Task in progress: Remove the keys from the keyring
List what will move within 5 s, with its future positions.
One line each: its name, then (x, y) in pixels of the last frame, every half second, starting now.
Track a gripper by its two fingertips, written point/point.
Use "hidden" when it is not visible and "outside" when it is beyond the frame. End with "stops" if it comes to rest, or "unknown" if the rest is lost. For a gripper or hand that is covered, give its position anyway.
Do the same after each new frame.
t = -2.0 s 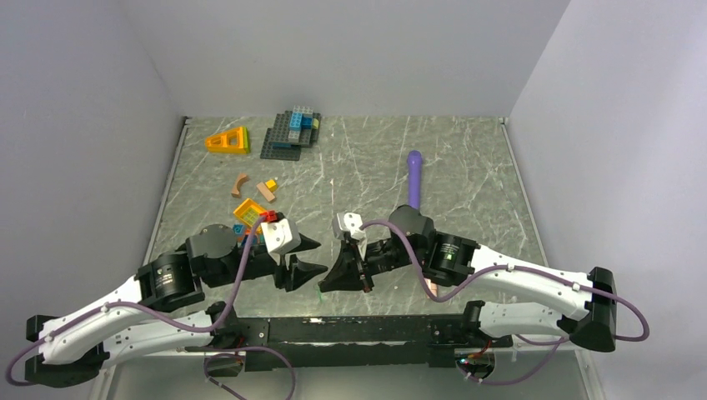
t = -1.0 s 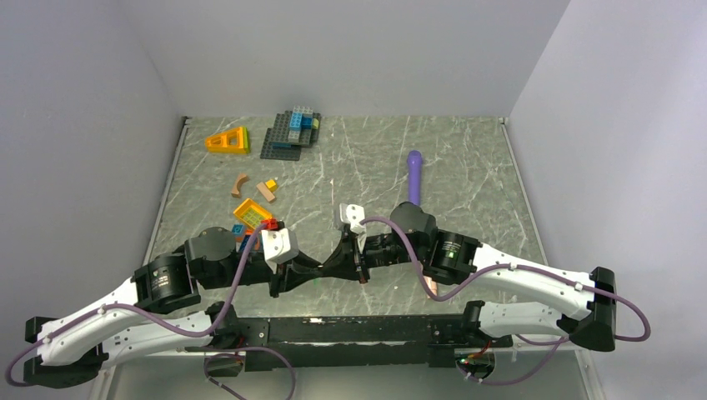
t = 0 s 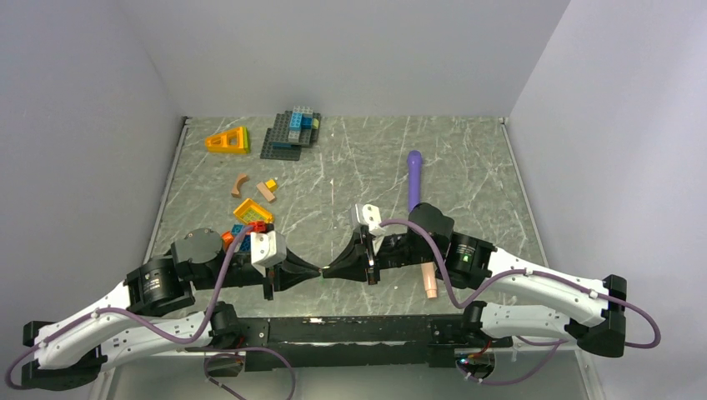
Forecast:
keyring with green tag: (323, 272) (321, 269) (322, 252) (321, 240) (323, 238) (331, 247) (325, 265) stops
robot's left gripper: (321, 272)/(321, 273) (320, 271)/(320, 271) (327, 242)/(327, 242) (327, 226)/(327, 226) (321, 224)/(321, 224) (294, 221)/(304, 238) (311, 241)/(316, 267) (326, 254)/(328, 268) (329, 260)/(330, 265) (330, 264)/(330, 264) (331, 259)/(331, 259)
robot's right gripper: (323, 273)/(323, 272) (320, 272)/(320, 271) (324, 245)/(324, 244) (325, 230)/(325, 229) (323, 230)/(323, 229) (332, 238)/(332, 237) (325, 260)/(325, 259) stops

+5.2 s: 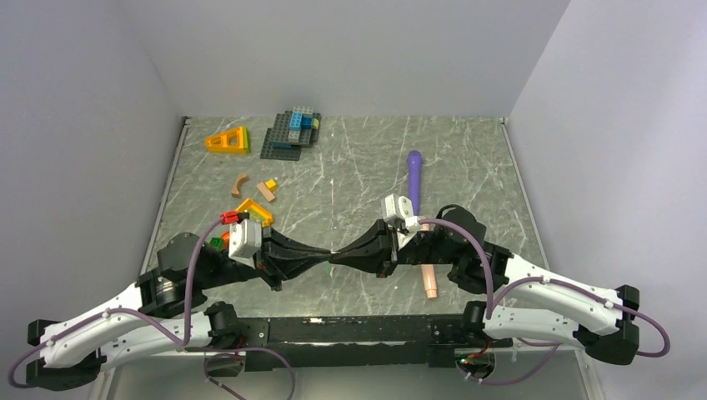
keyring with green tag: (329, 263) (328, 248) (322, 240) (328, 232) (352, 228) (347, 242) (326, 258) (323, 267) (323, 270) (322, 260) (319, 240)
robot's left gripper: (331, 254)/(331, 254) (327, 246)/(327, 246) (324, 232)/(324, 232) (316, 213)/(316, 213) (301, 199)/(308, 211) (295, 212)/(307, 242) (305, 241)/(310, 269) (319, 251)/(321, 267) (322, 261)/(322, 261) (324, 255)/(324, 255) (320, 228)/(320, 228)
robot's right gripper: (329, 258)/(329, 257) (327, 251)/(327, 250) (325, 238)/(325, 237) (324, 221)/(325, 220) (365, 216)/(365, 215) (342, 232)/(342, 232) (325, 257)/(325, 256) (322, 263)/(322, 263) (322, 264)/(322, 263) (322, 256)/(322, 256) (318, 230)/(318, 229)

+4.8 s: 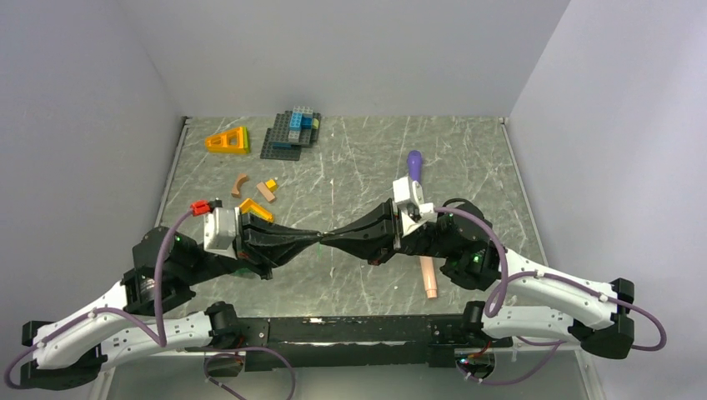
keyring with green tag: (320, 242) (315, 236) (311, 231) (325, 257) (320, 274) (320, 272) (321, 261) (322, 262) (317, 266) stops
robot's left gripper: (322, 236)/(322, 236) (314, 218)/(314, 218) (313, 211)/(316, 222) (303, 220)/(311, 243) (310, 240)/(315, 268) (313, 249)/(315, 265) (318, 260)/(318, 260) (316, 257)/(316, 257) stops
robot's right gripper: (320, 238)/(320, 237) (312, 220)/(313, 219) (318, 224)/(318, 223) (328, 246)/(328, 245) (319, 263)/(319, 262) (318, 265)/(318, 264) (317, 264)/(317, 263) (318, 270)/(317, 258) (318, 269)/(317, 258) (318, 260)/(318, 259) (317, 257)/(317, 257)

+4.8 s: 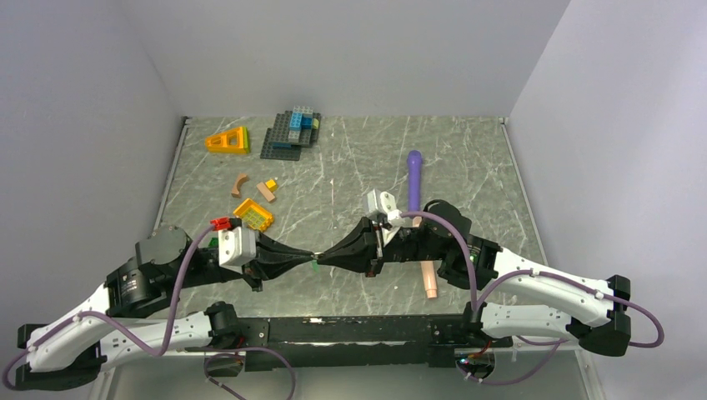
keyring with green tag: (315, 263) (314, 261) (316, 249) (317, 247) (325, 257) (328, 283) (327, 291) (326, 293) (329, 290) (332, 290) (330, 282)
robot's left gripper: (313, 256)/(313, 256) (314, 249)/(314, 249) (315, 238)/(315, 238) (318, 226)/(321, 236) (296, 218)/(305, 245) (293, 233)/(297, 279) (319, 261)/(313, 301) (326, 269)/(322, 296) (330, 278)/(328, 290) (329, 284)/(329, 285) (326, 279)/(326, 279)
robot's right gripper: (317, 259)/(317, 258) (318, 254)/(318, 253) (319, 244)/(319, 243) (319, 243)/(319, 242) (331, 249)/(331, 248) (329, 272)/(329, 271) (329, 287)/(328, 286) (328, 287)/(327, 286) (329, 284)/(328, 283) stops

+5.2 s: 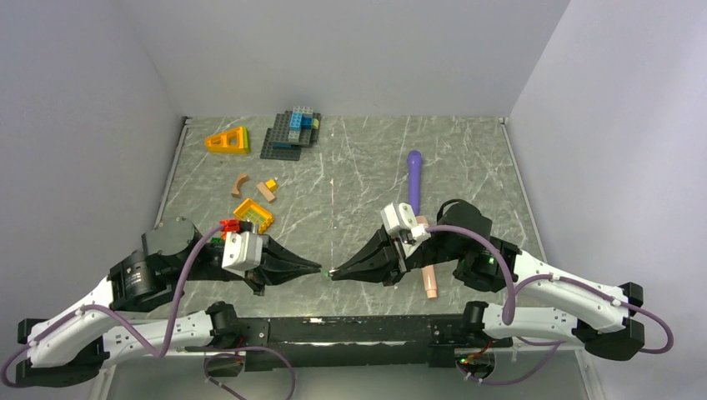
keyring with green tag: (327, 274) (331, 292) (325, 290) (326, 290) (329, 286) (333, 286) (332, 279) (327, 267) (325, 274) (329, 286) (326, 287)
robot's left gripper: (322, 269)/(322, 269) (322, 249)/(322, 285) (325, 258)/(322, 290) (329, 266)/(325, 293) (329, 276)/(326, 290) (328, 282)/(328, 282) (327, 272)/(327, 272) (320, 252)/(320, 252) (313, 241)/(316, 261) (325, 257)/(320, 295) (333, 271)/(331, 284)

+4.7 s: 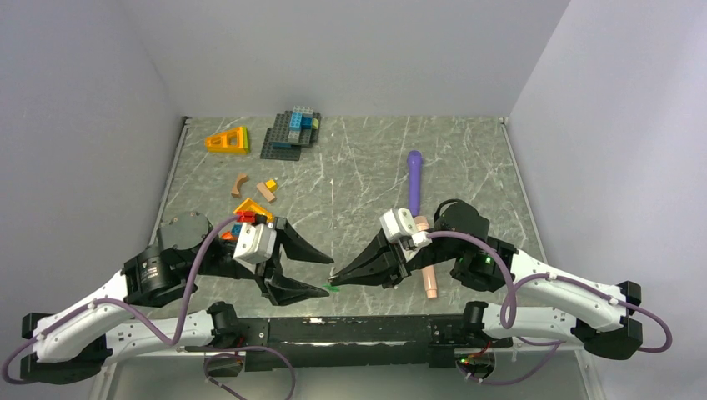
keyring with green tag: (331, 287) (322, 286) (321, 264) (324, 246) (328, 253) (332, 264) (329, 256) (327, 253) (326, 253) (323, 263) (320, 264)
robot's left gripper: (334, 263)/(330, 292) (331, 274)/(330, 281) (325, 249)/(326, 255) (315, 236)/(315, 236) (317, 221)/(321, 236) (314, 231)/(318, 257) (325, 249)/(327, 264) (325, 251)/(326, 260) (325, 255)/(325, 255) (323, 253)/(323, 253) (317, 247)/(317, 247)
robot's right gripper: (331, 281)/(331, 280) (328, 278)/(328, 277) (328, 256)/(328, 255) (331, 248)/(331, 247) (332, 249)/(332, 248) (334, 252)/(334, 251) (331, 253)/(331, 252) stops

